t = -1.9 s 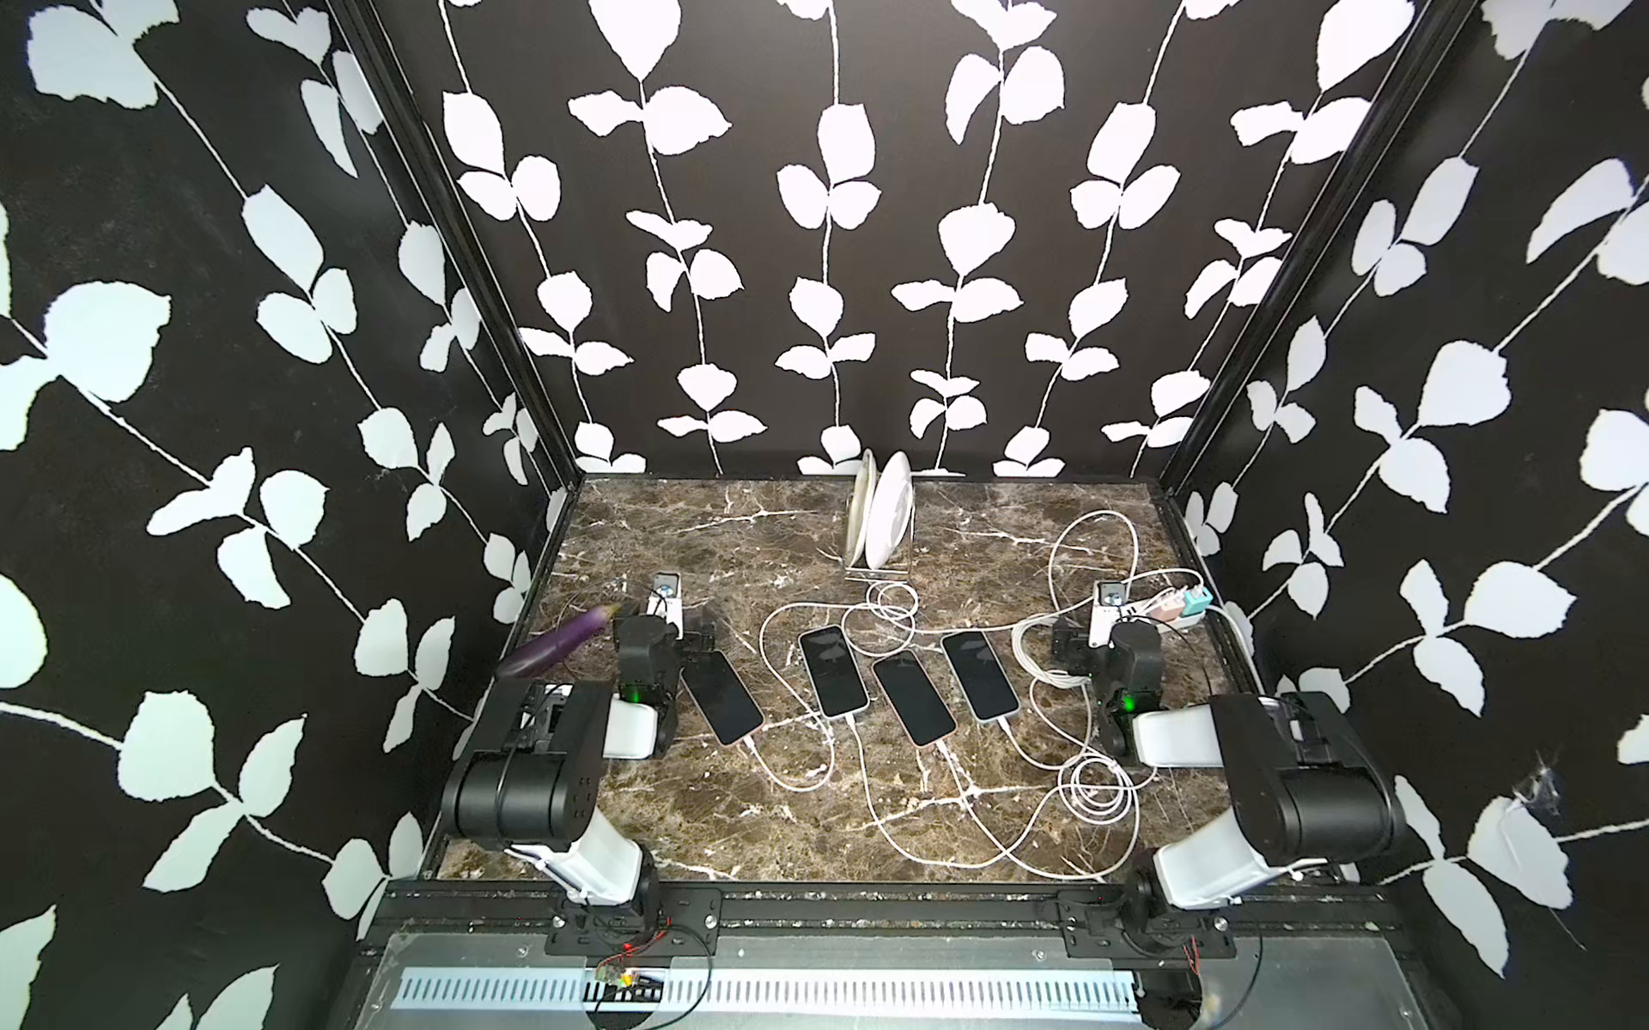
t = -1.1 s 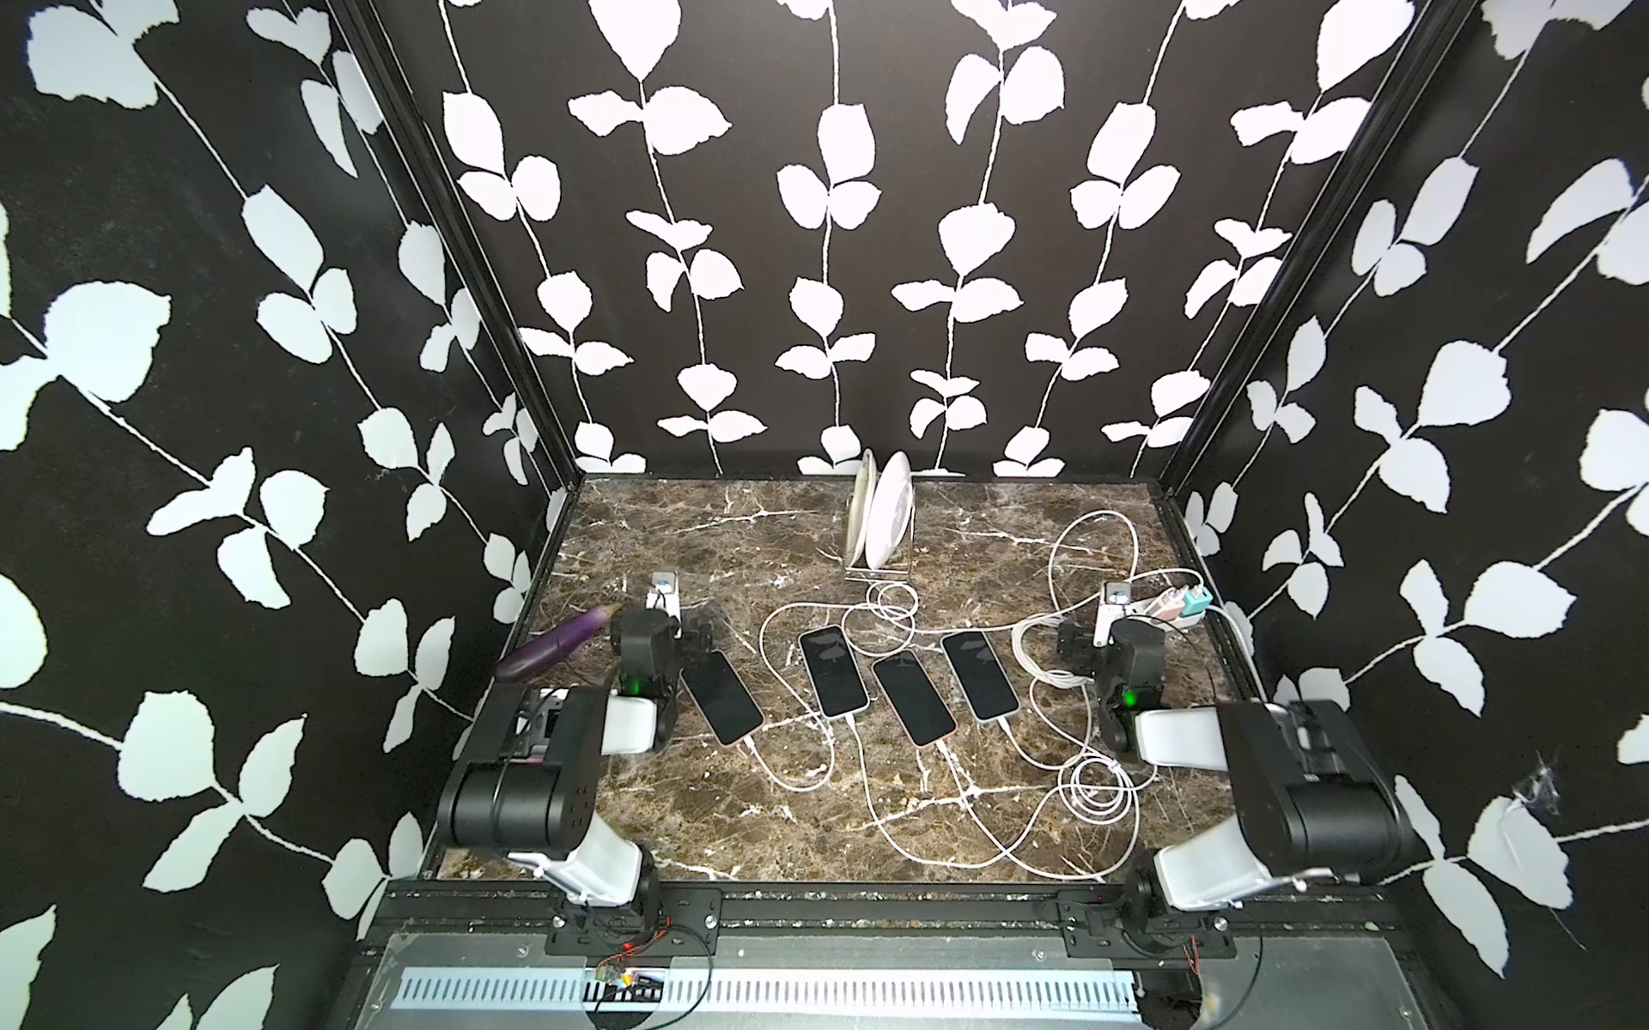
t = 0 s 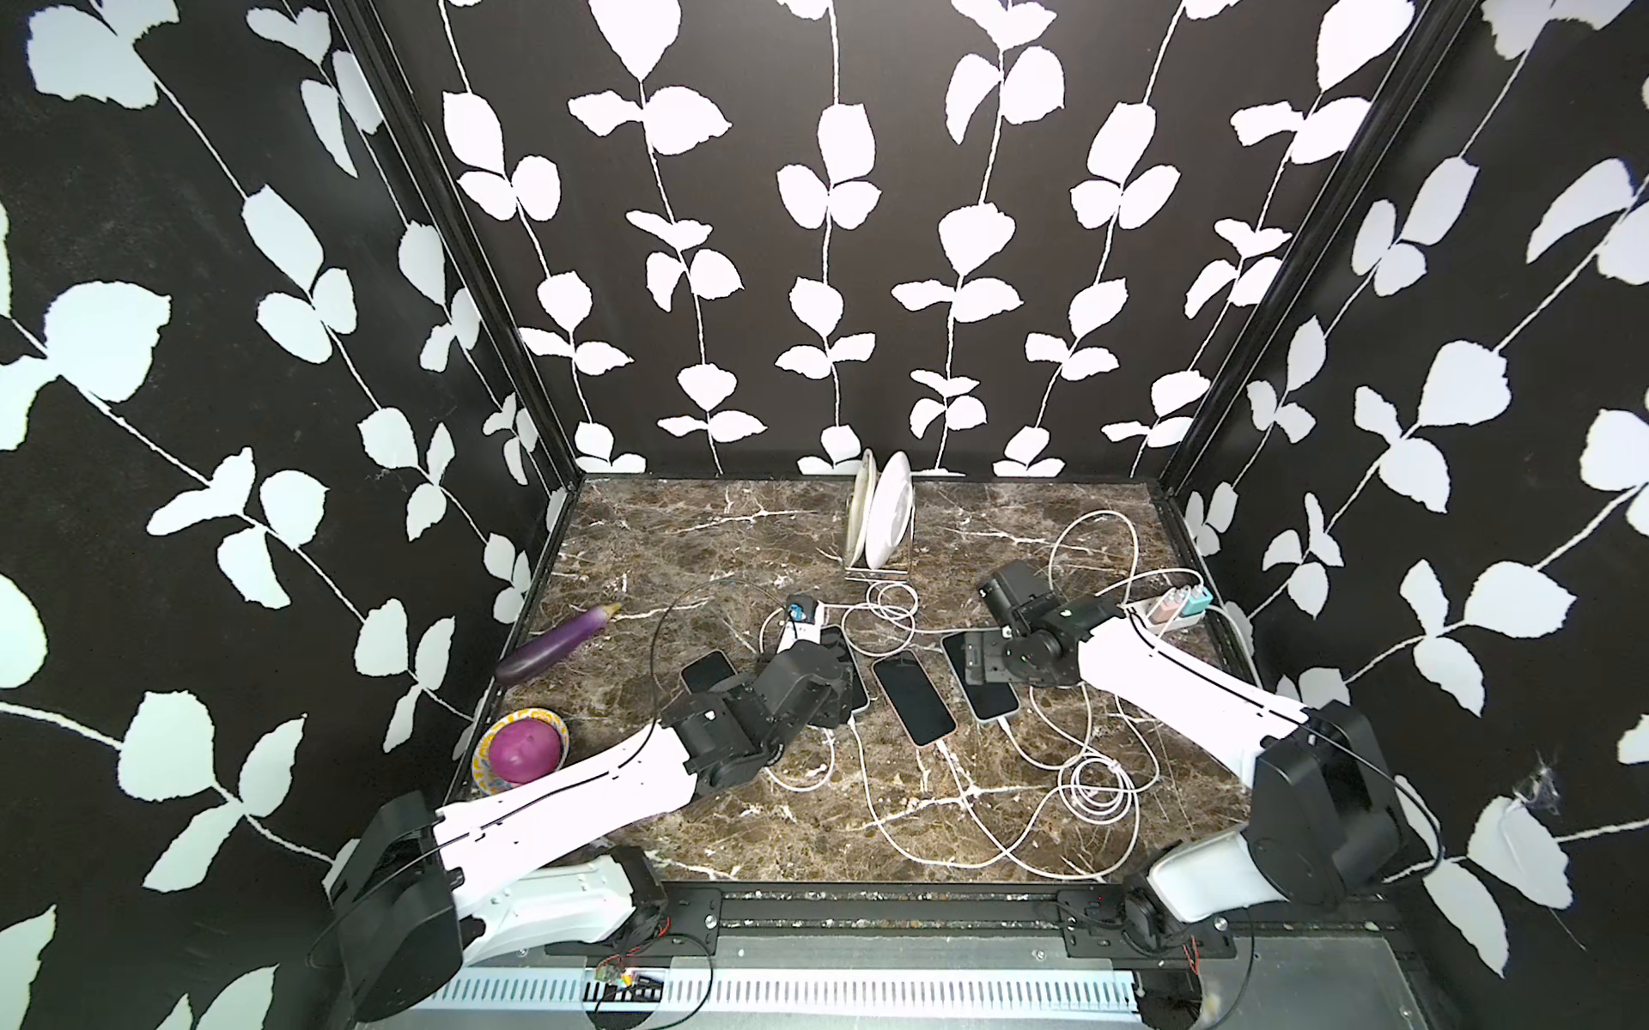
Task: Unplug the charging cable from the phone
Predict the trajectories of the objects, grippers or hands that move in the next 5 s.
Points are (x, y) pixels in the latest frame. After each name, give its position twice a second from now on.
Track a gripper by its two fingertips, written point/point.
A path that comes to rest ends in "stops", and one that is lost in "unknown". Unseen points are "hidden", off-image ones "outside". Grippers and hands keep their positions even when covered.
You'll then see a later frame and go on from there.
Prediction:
black phone with pale green edge: (979, 675) (979, 675) (979, 675) (979, 675) (979, 675) (979, 675) (985, 679) (992, 657) (1002, 656) stops
robot's left gripper: (801, 662)/(850, 669) (832, 678)/(882, 687) (850, 695)/(901, 707) (854, 698)/(904, 709) (856, 697)/(905, 708) (866, 712)/(907, 723) (912, 738)/(945, 752) (951, 746)/(984, 760) (1000, 756)/(1034, 776) (1012, 741)/(1038, 754) (1036, 738)/(1038, 739)
robot's right gripper: (976, 664)/(1041, 666) (959, 678)/(1020, 673) (950, 676)/(1008, 668) (948, 671)/(1003, 660) (954, 689)/(1003, 677) (957, 689)/(999, 678) (963, 693)/(1006, 682) (970, 665)/(1014, 655) stops

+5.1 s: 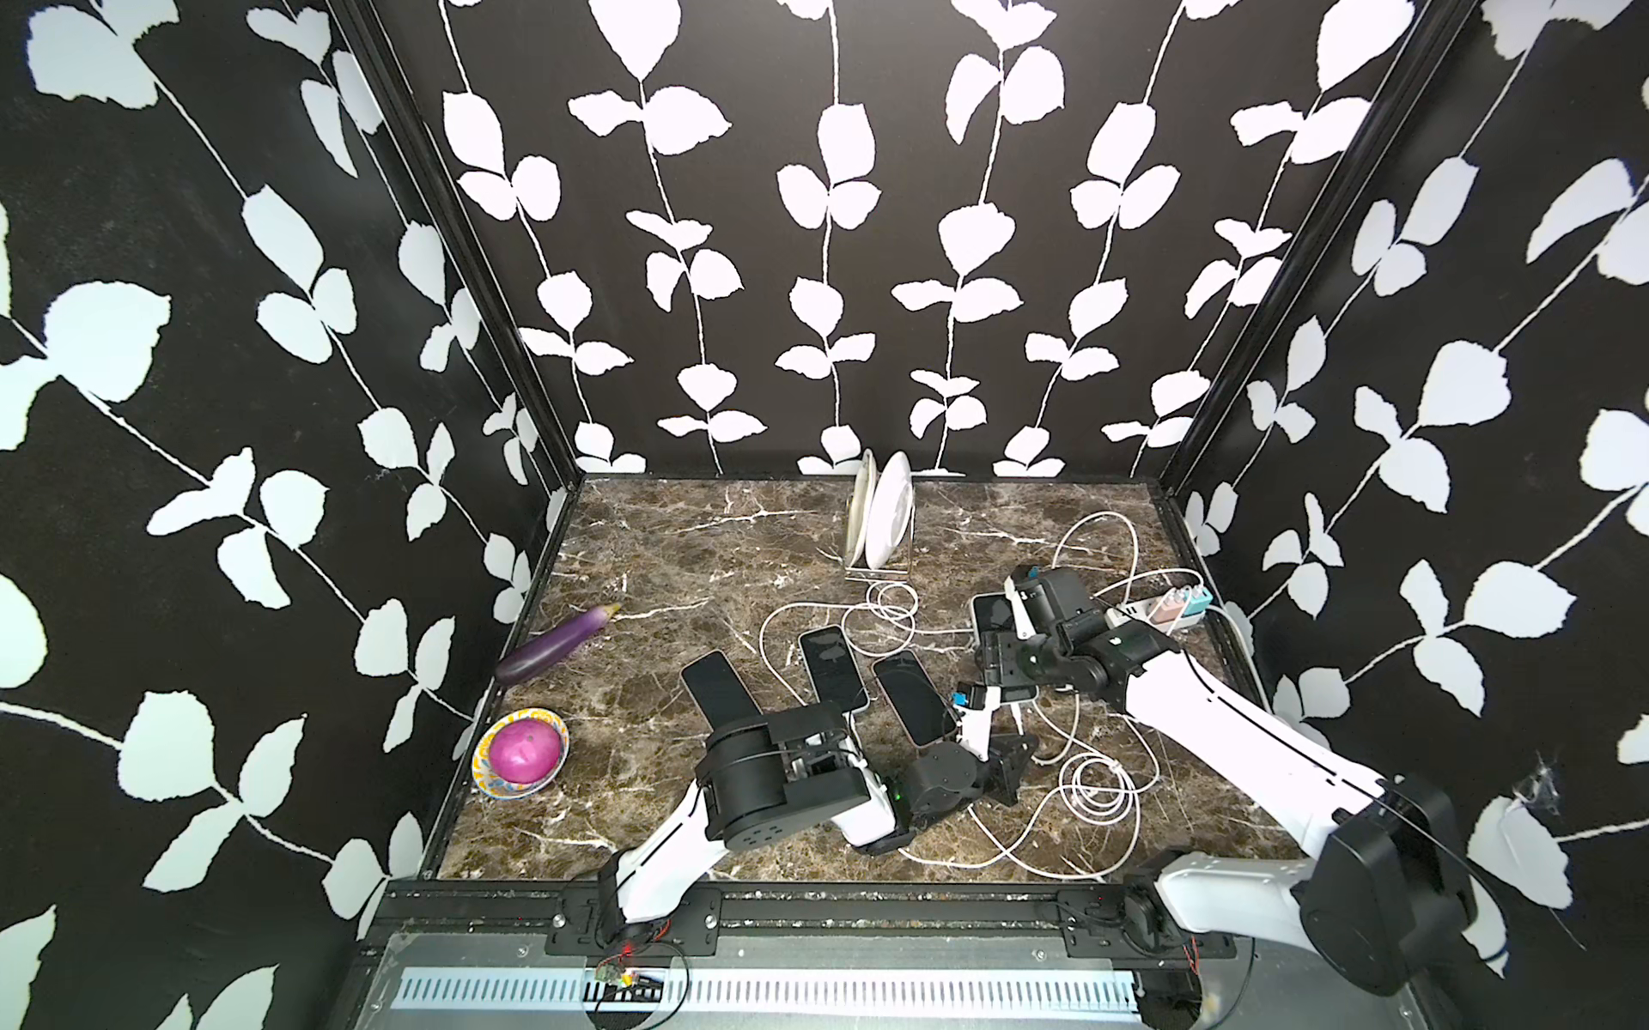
black phone with pale green edge: (1005, 646) (1007, 605) (1007, 639) (993, 675) (987, 692) stops
robot's left gripper: (1036, 739)/(1037, 740) (1040, 750)/(1042, 751) (937, 738)/(980, 761) (847, 684)/(898, 693) (825, 699)/(874, 706) (821, 704)/(870, 709) (809, 708)/(860, 712) (809, 707)/(864, 711) (792, 720)/(849, 720) stops
robot's right gripper: (977, 659)/(1024, 657) (982, 613)/(1028, 617) (982, 649)/(1028, 649) (974, 692)/(1020, 686) (966, 710)/(1010, 701) (967, 704)/(1011, 697) (970, 704)/(1015, 696) (953, 679)/(1013, 665) (897, 708)/(952, 684) (888, 708)/(943, 685) (888, 716)/(941, 693)

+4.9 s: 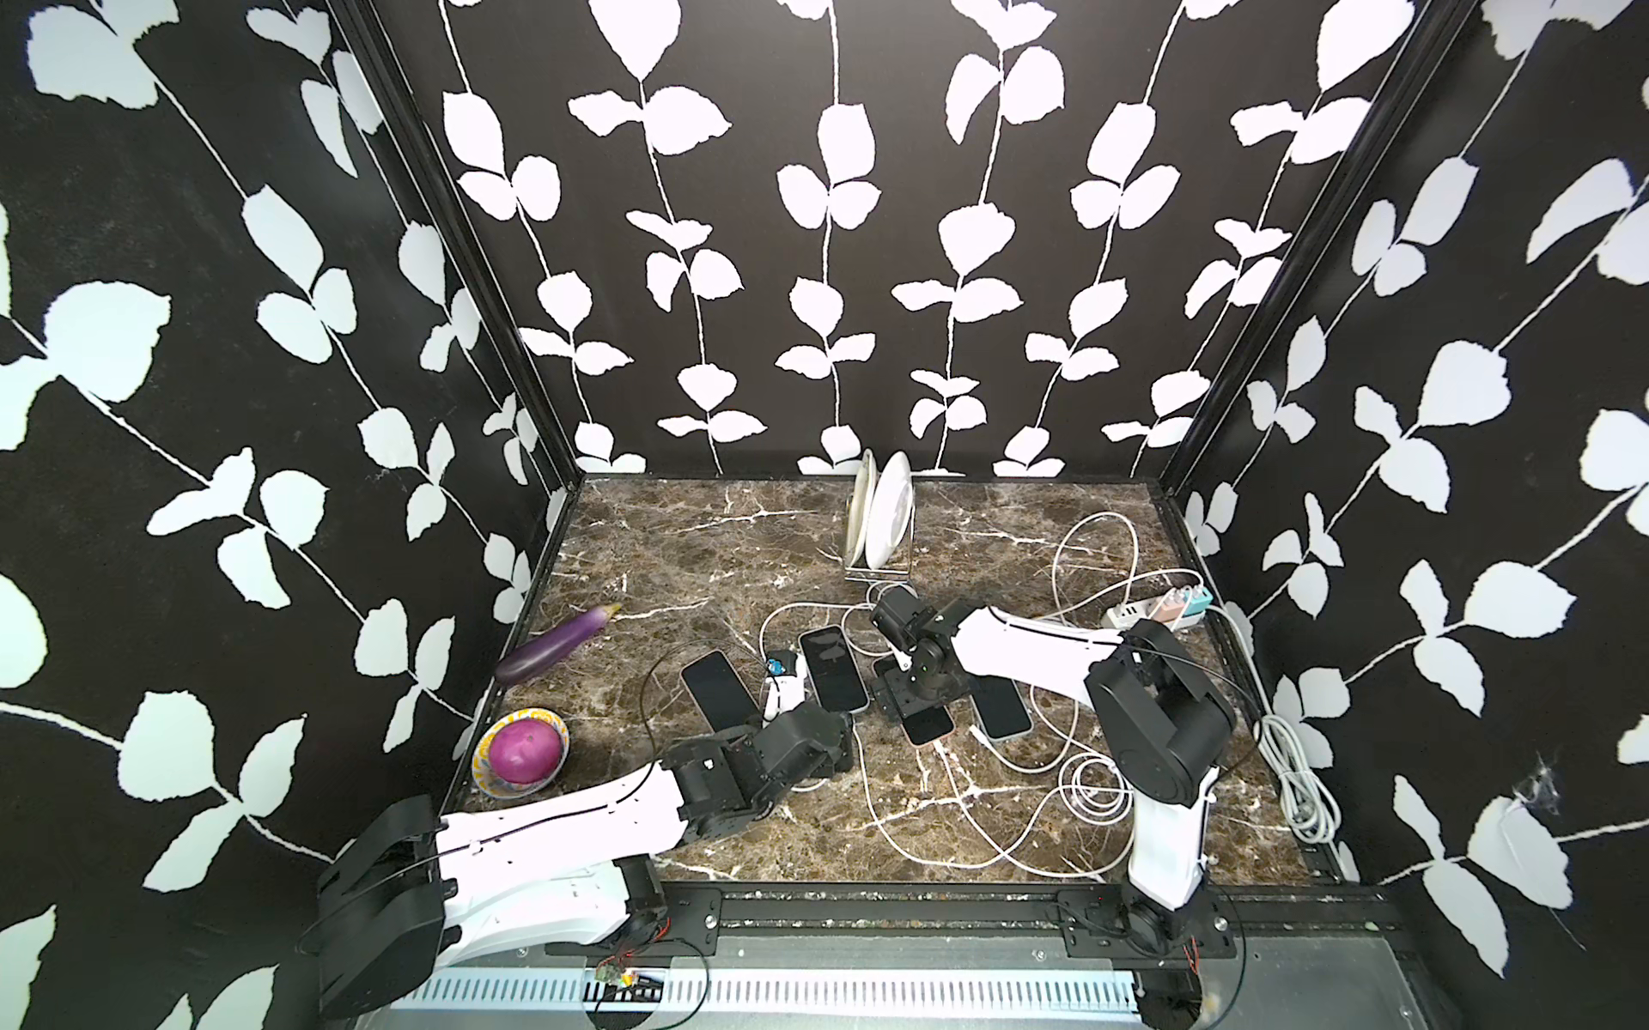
black phone with pink edge: (912, 698) (912, 698) (921, 694) (928, 672) (929, 667) (930, 664) (934, 664) (936, 664) (938, 664) (932, 671) (927, 677)
robot's left gripper: (794, 722)/(850, 720) (798, 723)/(853, 721) (815, 729)/(866, 728) (862, 745)/(903, 753) (911, 762)/(943, 774) (940, 759)/(970, 774) (953, 760)/(979, 773) (960, 764)/(968, 768) (960, 766)/(961, 767) (958, 768)/(959, 769) (912, 734)/(950, 755)
robot's right gripper: (888, 716)/(942, 693) (893, 713)/(934, 695) (902, 717)/(944, 699) (905, 685)/(949, 671) (908, 680)/(953, 668) (906, 674)/(951, 664) (909, 676)/(954, 667) (908, 672)/(954, 666) (911, 673)/(957, 667) (915, 637)/(961, 636) (928, 652)/(976, 647)

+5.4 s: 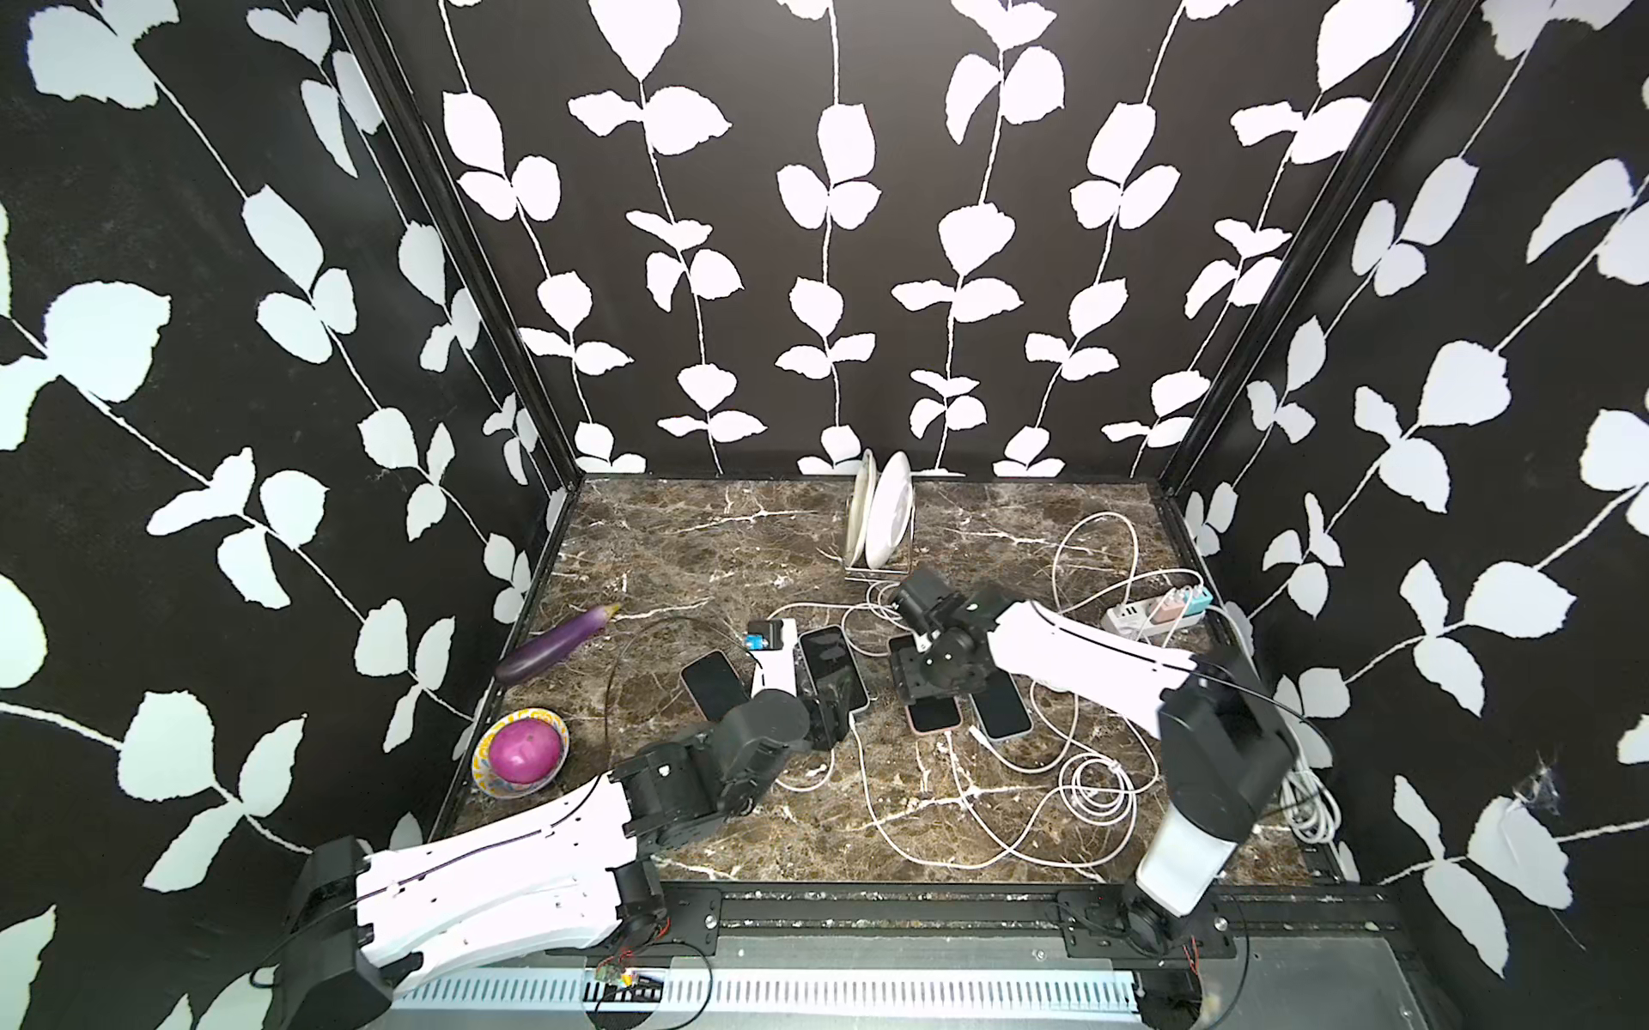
robot's left gripper: (806, 673)/(852, 675) (780, 700)/(826, 698) (779, 700)/(826, 698) (779, 702)/(826, 700) (757, 711)/(806, 706) (751, 718)/(799, 711) (749, 722)/(797, 715) (749, 724)/(797, 717) (758, 728)/(805, 722) (782, 734)/(826, 729) (833, 749)/(877, 756)
robot's right gripper: (900, 691)/(947, 684) (892, 707)/(939, 705) (899, 692)/(944, 692) (888, 684)/(946, 679) (816, 675)/(875, 656) (810, 682)/(866, 662) (812, 689)/(865, 670) (811, 687)/(860, 671) (815, 686)/(858, 673) (824, 689)/(867, 677) (825, 653)/(870, 644)

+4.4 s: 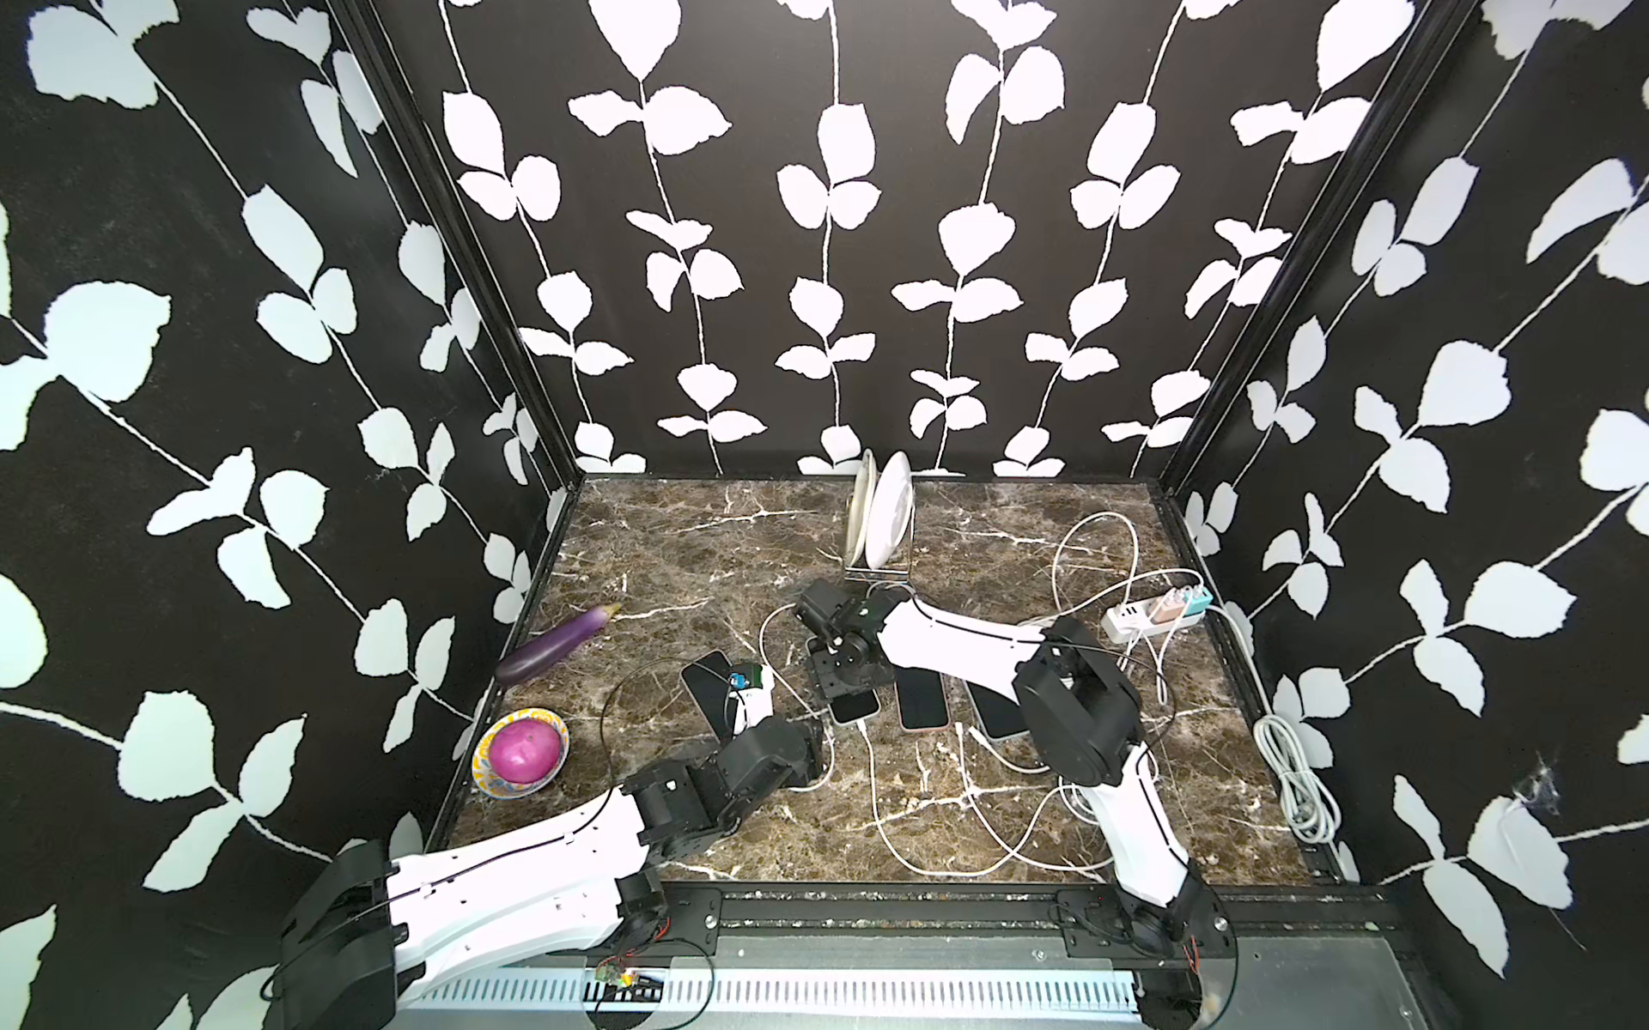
glossy black phone with white edge: (842, 677) (849, 660) (856, 644) (856, 638) (856, 633) (855, 623) (850, 594) (837, 625) (827, 669) (837, 676) (847, 673)
robot's left gripper: (776, 732)/(821, 727) (816, 747)/(861, 750) (856, 750)/(895, 761) (857, 753)/(892, 763) (862, 755)/(887, 763) (876, 759)/(878, 760) (883, 767)/(885, 767) (832, 745)/(871, 756) (740, 731)/(775, 728) (724, 739)/(766, 735) (705, 748)/(752, 739)
robot's right gripper: (822, 690)/(864, 677) (823, 655)/(868, 645) (832, 656)/(877, 649) (830, 642)/(876, 638) (832, 644)/(877, 640) (832, 639)/(877, 636) (823, 586)/(870, 585) (819, 649)/(865, 643) (799, 682)/(843, 675) (822, 685)/(866, 680) (825, 686)/(869, 679)

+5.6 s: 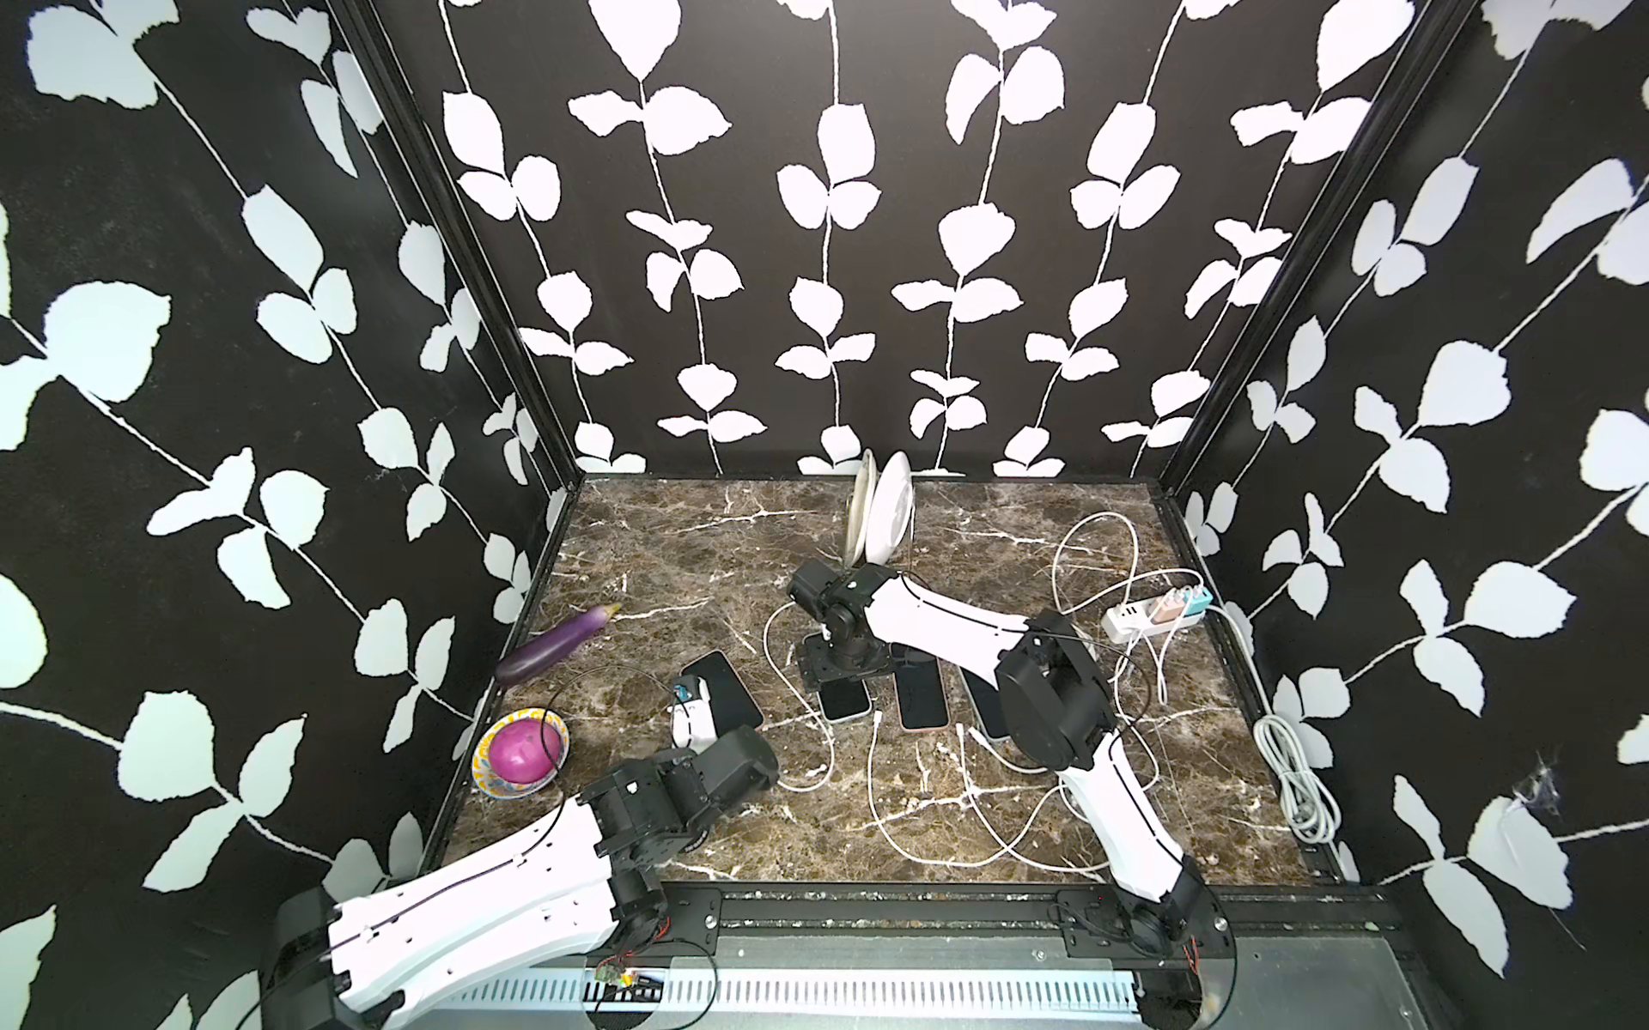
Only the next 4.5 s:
robot's left gripper: (693, 753)/(747, 740) (660, 753)/(721, 727) (621, 771)/(681, 730) (633, 767)/(697, 730) (677, 733)/(740, 714) (696, 723)/(759, 700) (699, 729)/(756, 698) (701, 723)/(752, 693) stops
robot's right gripper: (812, 687)/(864, 674) (741, 711)/(799, 680) (705, 715)/(760, 682) (758, 740)/(812, 706) (810, 706)/(870, 676) (819, 731)/(879, 699) (812, 729)/(872, 697) (814, 739)/(871, 707) (806, 755)/(861, 720) (742, 792)/(785, 754)

